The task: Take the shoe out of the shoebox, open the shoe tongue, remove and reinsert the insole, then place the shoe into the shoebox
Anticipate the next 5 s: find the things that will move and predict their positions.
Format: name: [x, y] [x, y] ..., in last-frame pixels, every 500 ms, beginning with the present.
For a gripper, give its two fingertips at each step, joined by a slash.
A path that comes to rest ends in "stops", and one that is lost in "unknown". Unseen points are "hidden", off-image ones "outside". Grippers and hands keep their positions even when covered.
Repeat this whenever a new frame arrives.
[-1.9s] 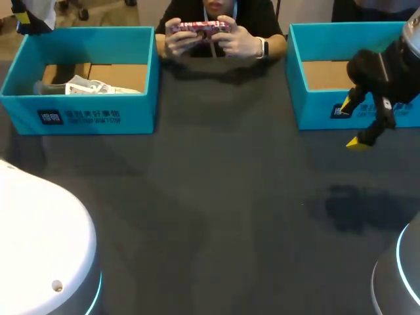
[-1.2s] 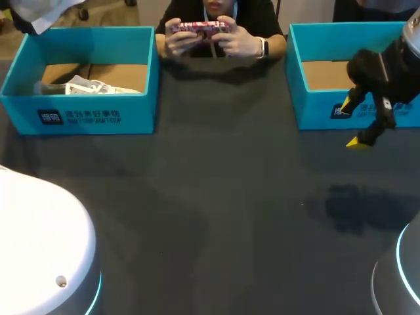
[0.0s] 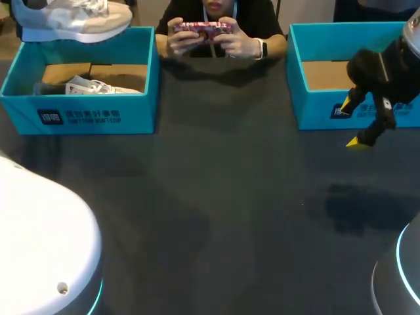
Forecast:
beige sneaker: [71, 18] [77, 30] [81, 48] [89, 56] [96, 64] [99, 68] stops
robot's left gripper: [17, 14]/[11, 13] [26, 26]/[20, 25] [30, 43]/[25, 41] [39, 53]/[34, 51] [50, 61]/[45, 60] [55, 67]/[50, 66] [63, 62]/[39, 56] [55, 53]/[24, 47] [49, 54]/[17, 49] [48, 59]/[15, 58] [43, 74]/[12, 72]

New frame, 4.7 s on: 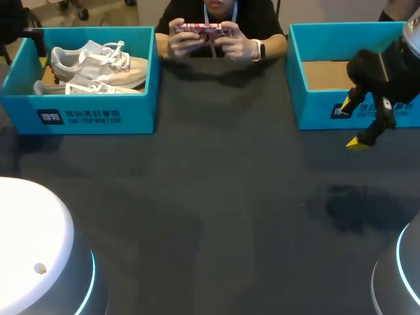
white sneaker with black N logo: [89, 96] [89, 96] [89, 96] [89, 96] [87, 94] [81, 81] [71, 63] [65, 51] [64, 45] [66, 40] [82, 49]
robot's left gripper: [42, 65]/[10, 64] [47, 80]/[17, 78] [51, 94]/[22, 91] [54, 103]/[27, 101] [44, 103]/[32, 102] [35, 90]/[29, 89] [21, 62]/[16, 61] [10, 44]/[5, 43] [10, 44]/[5, 43] [10, 40]/[5, 40] [22, 44]/[17, 43]

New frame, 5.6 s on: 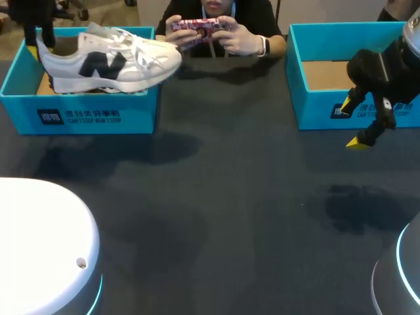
white sneaker with black N logo: [106, 62] [143, 83] [179, 109] [208, 132] [223, 152] [229, 171] [231, 189] [234, 193] stops
robot's left gripper: [46, 59]/[40, 59] [78, 78]/[72, 77] [110, 102]/[105, 102] [137, 126]/[131, 126] [159, 148]/[154, 148] [165, 170]/[160, 170] [170, 184]/[165, 184] [177, 191]/[172, 191] [184, 193]/[172, 194] [199, 187]/[164, 186] [194, 174]/[157, 182]

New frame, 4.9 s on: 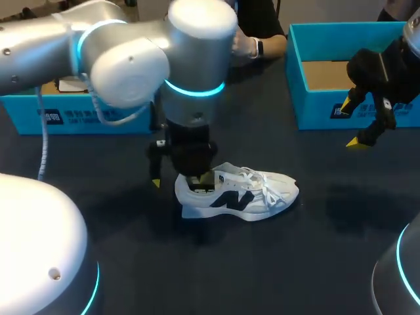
robot's left gripper: [196, 179]/[160, 184] [181, 166]/[145, 181] [161, 162]/[129, 182] [143, 158]/[111, 180] [143, 157]/[112, 180] [134, 155]/[111, 180] [126, 157]/[109, 185] [119, 164]/[107, 194] [123, 174]/[114, 205] [125, 176]/[116, 207] [130, 173]/[125, 203]

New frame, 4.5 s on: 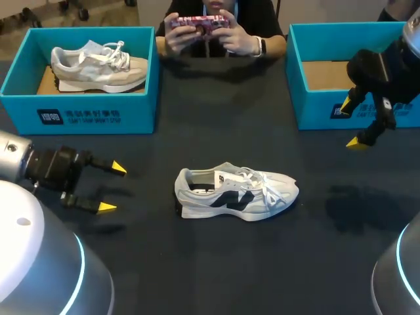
robot's left gripper: [125, 176]/[116, 207] [130, 173]/[125, 203] [152, 171]/[149, 200] [174, 176]/[173, 205] [187, 179]/[187, 208] [199, 182]/[199, 210] stops
robot's right gripper: [351, 147]/[345, 116] [351, 147]/[345, 115] [351, 147]/[345, 116] [351, 147]/[345, 116] [351, 147]/[345, 116] [351, 147]/[345, 116] [351, 147]/[345, 116] [351, 147]/[345, 116] [347, 150]/[343, 119] [296, 139]/[312, 113] [254, 147]/[286, 129]

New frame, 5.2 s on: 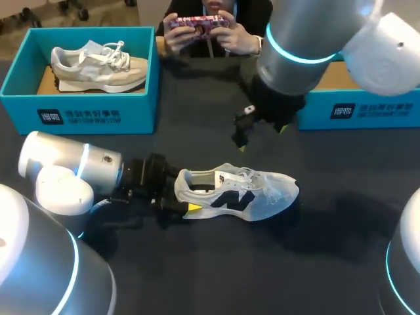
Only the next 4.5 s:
robot's right gripper: [241, 148]/[275, 132] [236, 145]/[270, 129] [233, 154]/[272, 146] [215, 159]/[253, 154] [208, 169]/[245, 162] [203, 178]/[239, 172] [209, 184]/[243, 179] [222, 183]/[246, 179] [231, 178]/[232, 177] [251, 173]/[252, 173]

